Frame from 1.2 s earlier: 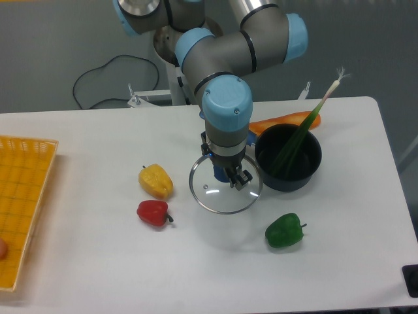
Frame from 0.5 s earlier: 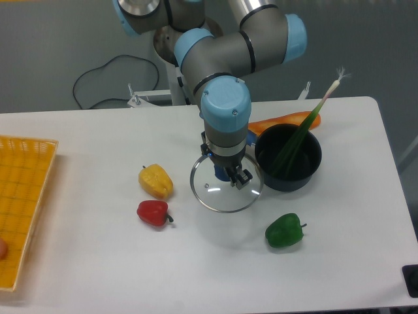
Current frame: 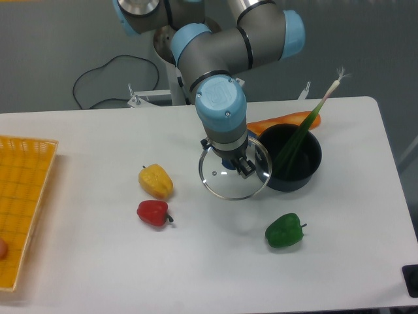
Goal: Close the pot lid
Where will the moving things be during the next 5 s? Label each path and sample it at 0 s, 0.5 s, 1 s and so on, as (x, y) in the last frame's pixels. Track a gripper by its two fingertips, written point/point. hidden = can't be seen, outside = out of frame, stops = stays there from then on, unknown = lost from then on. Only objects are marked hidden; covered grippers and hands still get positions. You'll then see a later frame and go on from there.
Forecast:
glass pot lid with blue knob: (235, 167) (245, 152) (263, 140) (285, 131) (297, 135) (296, 141) (294, 142) (292, 144) (291, 145) stops
gripper: (240, 167)/(229, 153) (247, 154)/(237, 139) (263, 142)/(254, 127) (289, 131)/(280, 116) (302, 136)/(294, 121) (300, 144)/(292, 129) (298, 144)/(291, 129) (296, 147)/(288, 131) (295, 148)/(286, 132) (294, 150)/(285, 132) (296, 153)/(284, 130)

